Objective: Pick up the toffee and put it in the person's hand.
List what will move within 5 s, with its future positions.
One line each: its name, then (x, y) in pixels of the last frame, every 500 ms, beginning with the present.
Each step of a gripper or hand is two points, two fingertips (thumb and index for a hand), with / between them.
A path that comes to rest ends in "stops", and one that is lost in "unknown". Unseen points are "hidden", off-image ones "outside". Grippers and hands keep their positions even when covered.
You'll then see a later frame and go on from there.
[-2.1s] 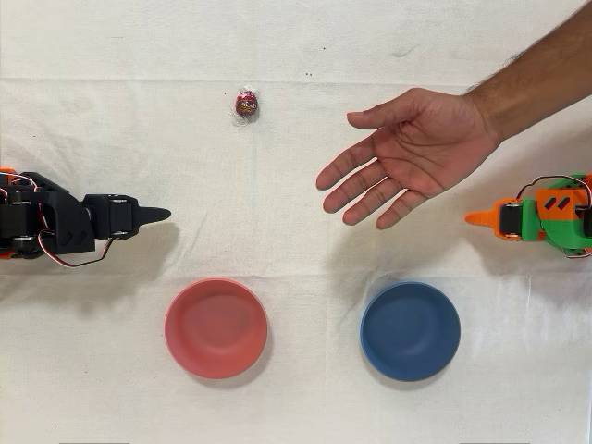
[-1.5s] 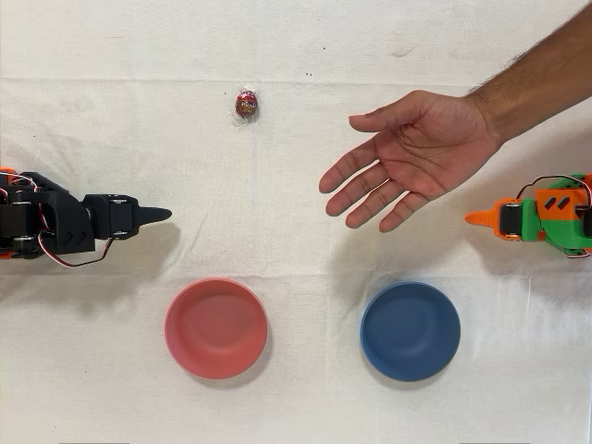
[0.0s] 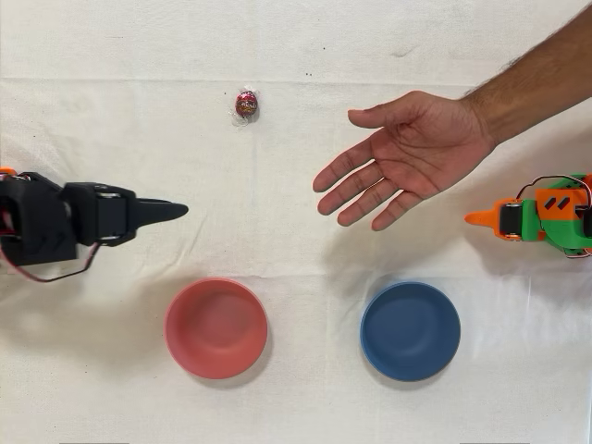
person's hand: (350, 115)/(314, 188) (352, 119)/(319, 193) (355, 123)/(323, 198) (353, 127)/(323, 204) (352, 125)/(322, 202) (350, 123)/(319, 199) (346, 122)/(316, 198) (343, 122)/(314, 197) stops
gripper: (179, 205)/(189, 207) (205, 198)/(217, 201) (256, 172)/(273, 174) (262, 156)/(287, 155) (254, 122)/(275, 118) (236, 110)/(257, 105) (236, 105)/(256, 102) (230, 113)/(251, 109) (236, 99)/(257, 94) (239, 89)/(259, 84) (235, 102)/(256, 98)

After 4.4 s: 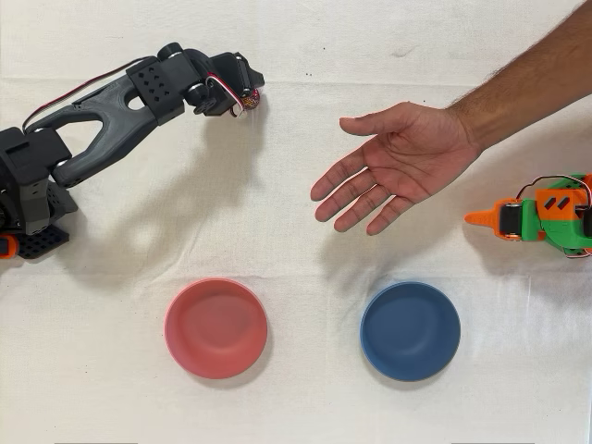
red wrapped toffee: (249, 98) (250, 100) hidden hidden hidden hidden (282, 117) (298, 138) (317, 156) (336, 174) (350, 183)
person's hand: (340, 122)/(312, 197) (340, 122)/(311, 196) (338, 123)/(310, 197) (336, 123)/(308, 197) (333, 117)/(306, 193) (336, 120)/(309, 193) (339, 138)/(307, 194) (333, 116)/(308, 195) (328, 109)/(305, 201) (323, 106)/(298, 201) (319, 105)/(294, 199)
gripper: (238, 90)/(258, 85) (236, 96)/(257, 93) (239, 105)/(261, 103) (239, 105)/(259, 103) (247, 98)/(266, 94) (252, 103)/(271, 99) (276, 121)/(297, 118) (294, 141)/(315, 140) (313, 160)/(333, 160) (334, 170)/(353, 172) (350, 186)/(368, 190)

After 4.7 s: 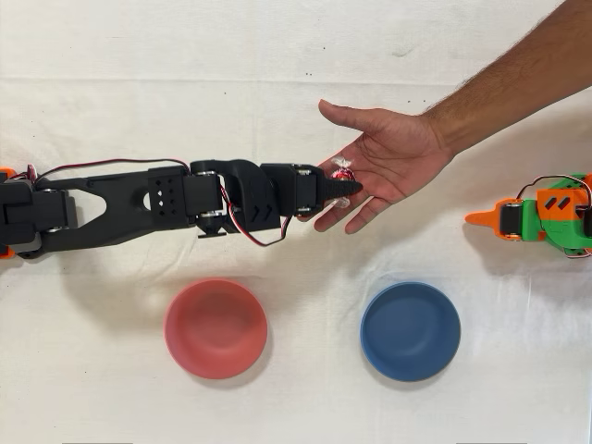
red wrapped toffee: (343, 181) (356, 185) (362, 188) (387, 192) (420, 166) (439, 150) hidden hidden hidden hidden hidden
person's hand: (320, 104)/(295, 198) (317, 106)/(292, 201) (318, 105)/(292, 200) (327, 113)/(304, 208) (355, 99)/(338, 195) (372, 91)/(359, 187) outside outside outside outside outside
gripper: (341, 180)/(360, 183) (355, 186)/(372, 190) (354, 186)/(372, 190) (354, 181)/(377, 186) (340, 181)/(362, 183) (270, 189)/(284, 189) (198, 203)/(206, 204) (172, 212)/(179, 212) (163, 214)/(171, 215) stops

